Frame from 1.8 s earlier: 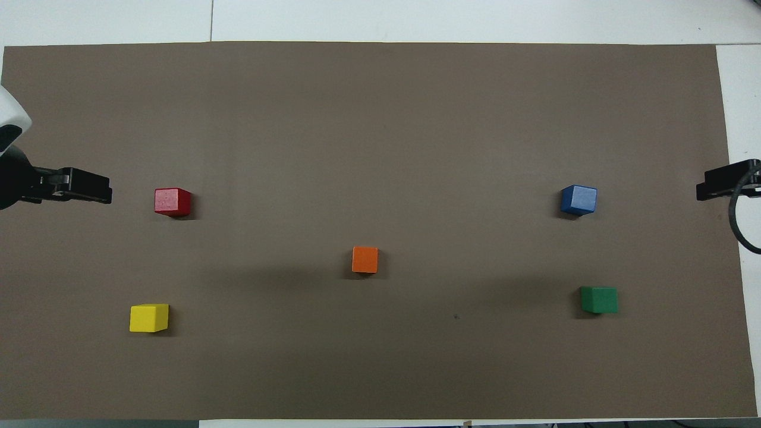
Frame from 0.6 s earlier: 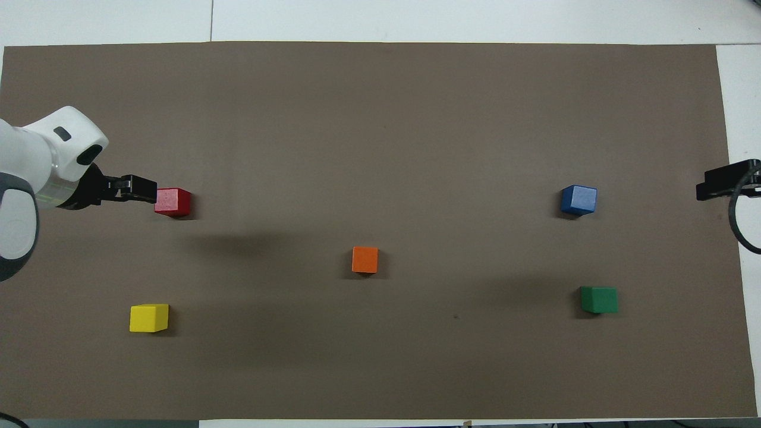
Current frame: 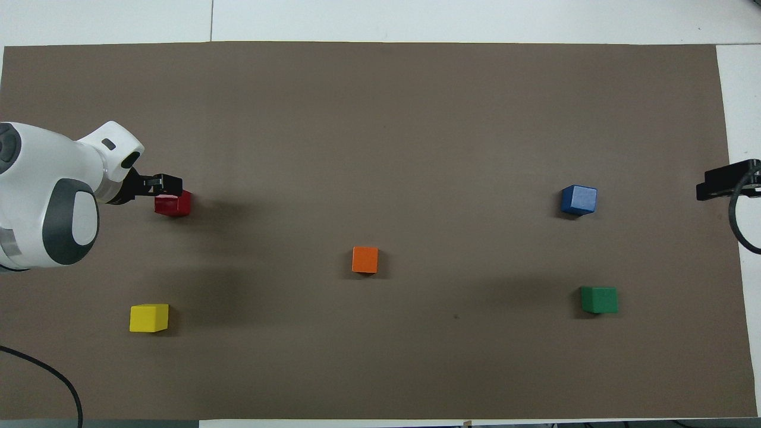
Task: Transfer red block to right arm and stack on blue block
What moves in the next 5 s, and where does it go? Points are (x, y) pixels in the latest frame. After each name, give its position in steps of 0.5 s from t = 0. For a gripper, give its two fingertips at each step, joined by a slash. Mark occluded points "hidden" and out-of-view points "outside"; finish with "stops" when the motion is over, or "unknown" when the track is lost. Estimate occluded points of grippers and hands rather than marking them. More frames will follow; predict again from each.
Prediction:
red block: (172, 202) (173, 203) (174, 207) (197, 204) (233, 193) (279, 181) (359, 178) (378, 193) (390, 205) (388, 215) (383, 220)
robot's left gripper: (176, 189)/(133, 192) (192, 197)/(151, 200) (189, 202)/(165, 205) (202, 195)/(180, 214) (256, 169)/(247, 205) (285, 163)/(282, 201) (368, 161)/(377, 195) (398, 179)/(409, 213) (399, 188)/(409, 221) (395, 198)/(404, 232) (392, 202)/(400, 237)
robot's right gripper: outside/(703, 193) outside/(705, 186) (696, 156)/(646, 153) (569, 162)/(558, 154) (506, 176)/(523, 165) (437, 191)/(468, 181) (412, 201)/(452, 195) (371, 206)/(412, 201) (367, 204)/(406, 202) (363, 202)/(399, 201) (365, 200)/(401, 198)

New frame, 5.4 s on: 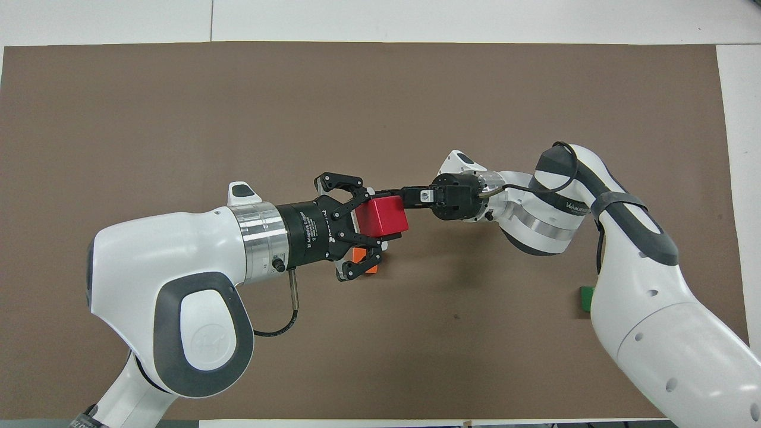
red block: (382, 216) (383, 212) (390, 213) (387, 210) (387, 208) (390, 199) (416, 174) (508, 157) (576, 163) (634, 170) (605, 167)
robot's left gripper: (388, 197)/(397, 232) (386, 189)/(396, 223) (396, 193)/(407, 226) (392, 190)/(403, 222) (392, 188)/(404, 221) (383, 178)/(403, 230) (340, 149)/(366, 205) (255, 110)/(281, 166) (190, 111)/(183, 163) (151, 171)/(107, 199) (139, 218)/(82, 224)
robot's right gripper: (368, 197)/(403, 196) (372, 200)/(405, 190) (370, 201)/(402, 190) (369, 197)/(390, 188) (370, 196)/(388, 187) (371, 191)/(388, 181) (396, 165)/(405, 148) (507, 152)/(502, 132) (612, 176)/(590, 164) (649, 156)/(621, 149) (620, 154)/(593, 148)

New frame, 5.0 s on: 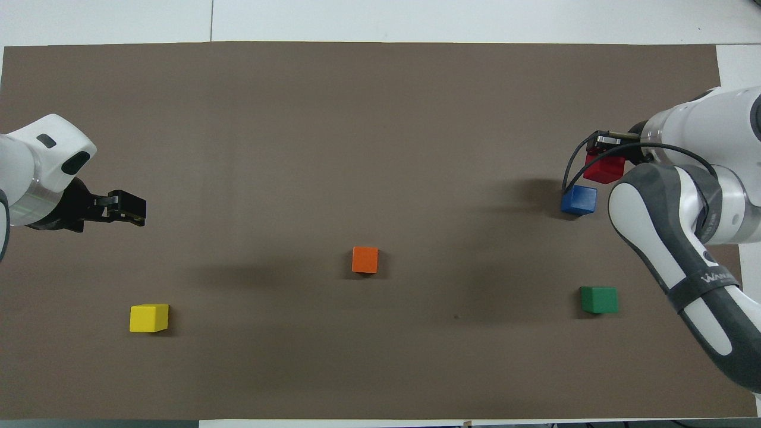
red block: (604, 166) (597, 184) (598, 192) (596, 196) stops
robot's left gripper: (139, 219)/(81, 225) (142, 224)/(84, 228) (150, 217)/(92, 220) (141, 207)/(83, 211) (141, 204)/(83, 209) (137, 202)/(78, 207) (115, 186)/(51, 189) stops
robot's right gripper: (619, 154)/(592, 149) (612, 172)/(586, 167) (615, 183)/(589, 177) (611, 185)/(585, 179) (610, 185)/(584, 179) (609, 185)/(583, 180) (609, 185)/(583, 180) (608, 185)/(582, 179) (617, 187)/(576, 179) (624, 183)/(579, 174) (651, 160)/(597, 150)

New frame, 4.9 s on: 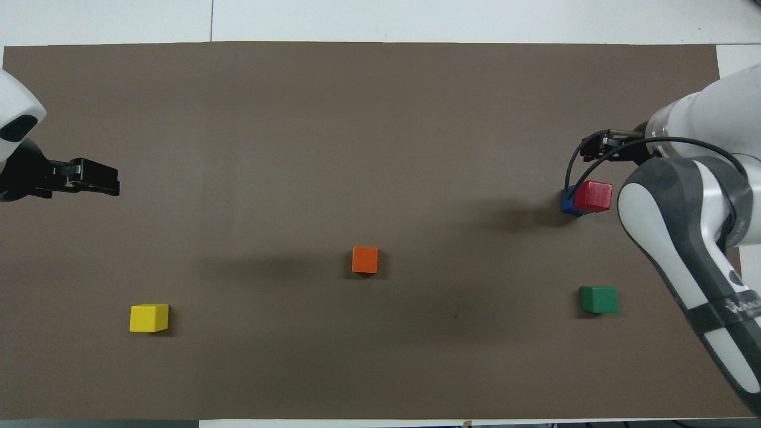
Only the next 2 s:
robot's right gripper: (641, 164)/(589, 155) (697, 170)/(635, 164) (750, 204)/(681, 201) (751, 205)/(684, 200) outside/(695, 200)

